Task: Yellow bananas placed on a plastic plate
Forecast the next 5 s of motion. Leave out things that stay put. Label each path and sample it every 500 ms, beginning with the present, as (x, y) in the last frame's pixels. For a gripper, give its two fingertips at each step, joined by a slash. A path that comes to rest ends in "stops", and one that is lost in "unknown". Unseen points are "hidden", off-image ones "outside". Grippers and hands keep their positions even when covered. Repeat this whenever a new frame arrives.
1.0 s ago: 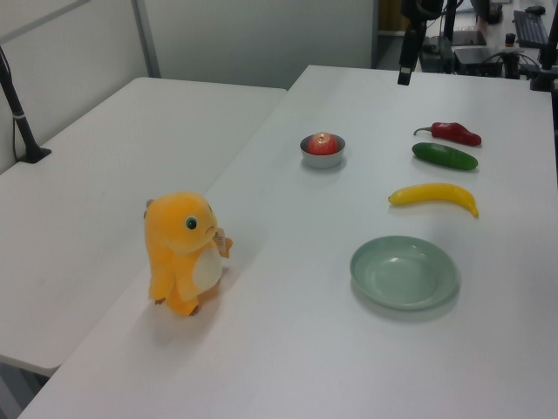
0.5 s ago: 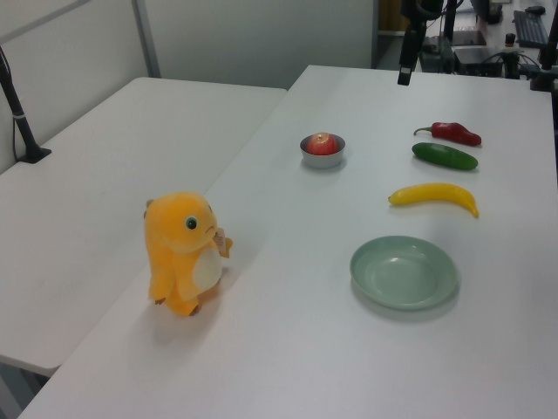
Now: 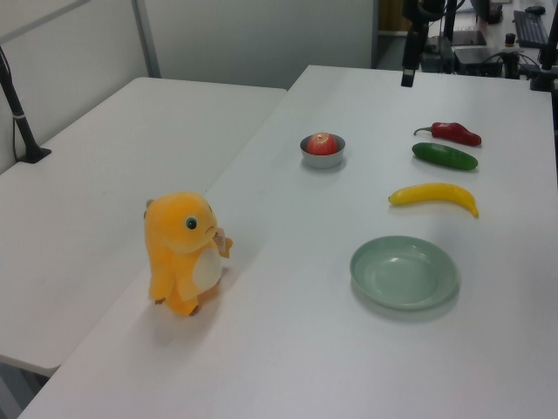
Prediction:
yellow banana: (435, 195) (435, 195) (435, 195) (435, 195) (435, 195) (435, 195) (435, 193) (435, 187) (437, 171) (440, 148) (434, 149)
gripper: (414, 70)/(408, 86) (435, 91)/(432, 108) (458, 133)/(457, 152) (472, 159)/(471, 178) (460, 168)/(457, 188) (447, 164)/(446, 184) (441, 177)/(441, 194) (441, 185)/(441, 192) (444, 168)/(444, 174) (453, 140)/(453, 146) (442, 133)/(441, 140)

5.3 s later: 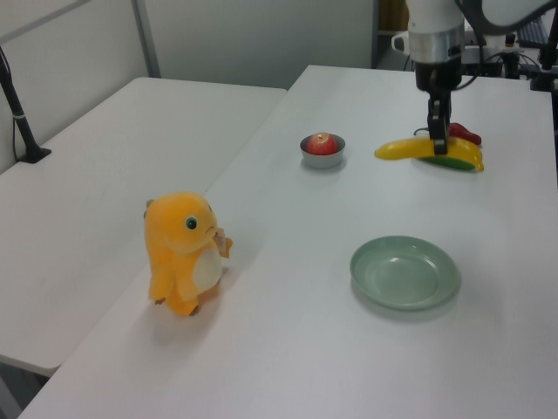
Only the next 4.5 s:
yellow banana: (431, 150) (416, 199) (404, 247) (403, 264) stops
gripper: (442, 147)/(441, 155) (422, 193)/(416, 201) (416, 247)/(410, 256) (416, 257)/(409, 267) (418, 227)/(400, 252) (427, 149)/(406, 170) (448, 77)/(430, 94) (451, 50)/(443, 65) (421, 44)/(415, 58) (407, 48)/(401, 58)

